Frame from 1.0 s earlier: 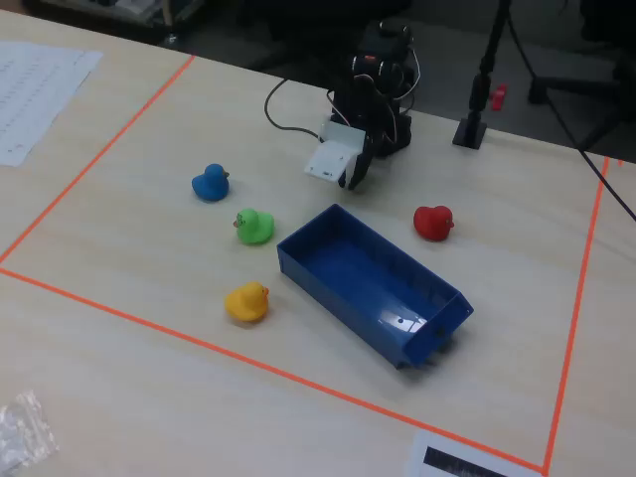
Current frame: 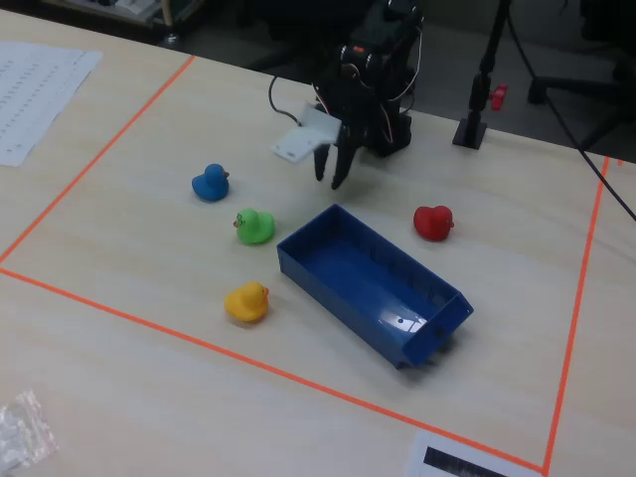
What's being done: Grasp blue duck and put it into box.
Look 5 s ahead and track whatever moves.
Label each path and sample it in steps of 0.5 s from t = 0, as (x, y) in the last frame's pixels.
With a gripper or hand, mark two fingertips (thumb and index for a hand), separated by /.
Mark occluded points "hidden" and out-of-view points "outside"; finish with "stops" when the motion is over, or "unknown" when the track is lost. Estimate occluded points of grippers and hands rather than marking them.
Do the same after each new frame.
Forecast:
blue rubber duck: (211, 184) (211, 184) (211, 184) (211, 184) (211, 184) (212, 181) (230, 186) (287, 215) (353, 251) (366, 265) (357, 286)
human hand: outside outside outside outside outside outside outside outside (157, 6)/(144, 14) (133, 23)/(133, 34) (113, 53)/(115, 64)
gripper: (318, 183)/(327, 188) (205, 106)/(217, 123) (162, 109)/(168, 130) (176, 146)/(181, 169) (195, 167)/(202, 190) (200, 178)/(205, 192) (215, 184)/(216, 187) (315, 186)/(317, 187) (374, 263)/(377, 265) (332, 235)/(354, 248) (326, 185)/(326, 185)

